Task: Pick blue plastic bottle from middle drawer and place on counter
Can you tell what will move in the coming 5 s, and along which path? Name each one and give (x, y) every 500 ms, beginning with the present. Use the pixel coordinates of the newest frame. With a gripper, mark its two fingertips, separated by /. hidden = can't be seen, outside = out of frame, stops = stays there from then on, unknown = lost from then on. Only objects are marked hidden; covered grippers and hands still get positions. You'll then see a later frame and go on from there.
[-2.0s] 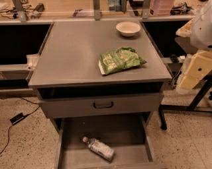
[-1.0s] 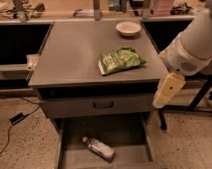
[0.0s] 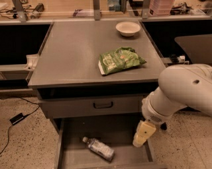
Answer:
robot gripper with yellow fingers: (136, 145)/(143, 102) (125, 147)/(131, 104) (106, 154)/(109, 113) (94, 157)/(98, 119) (90, 159)/(95, 122) (91, 156)/(97, 121) (91, 152)/(98, 120) (86, 158)/(95, 128) (85, 162)/(94, 134) (88, 160)/(97, 135) (90, 158)/(99, 138)

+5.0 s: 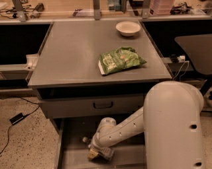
clear plastic bottle with blue label: (100, 149) (96, 150) (92, 152) (90, 151) (88, 149) (88, 145) (90, 135) (81, 93) (77, 78) (74, 71) (69, 58)
robot gripper with yellow fingers: (90, 158)/(99, 138) (89, 157)/(96, 143) (86, 158)/(91, 145) (86, 160)/(87, 141) (84, 159)/(84, 138) (83, 155)/(83, 133) (85, 146)/(83, 122) (76, 105)/(74, 79) (72, 91)/(69, 64) (69, 84)/(65, 57) (65, 70)/(60, 45)

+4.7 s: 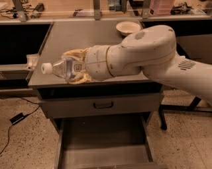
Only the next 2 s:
clear plastic bottle with blue label: (72, 69) (67, 53) (66, 45) (69, 43) (74, 45)
robot gripper with yellow fingers: (68, 82)/(64, 55) (64, 65)/(59, 40) (64, 55)/(58, 33) (66, 51)/(60, 32) (70, 54)/(63, 33)

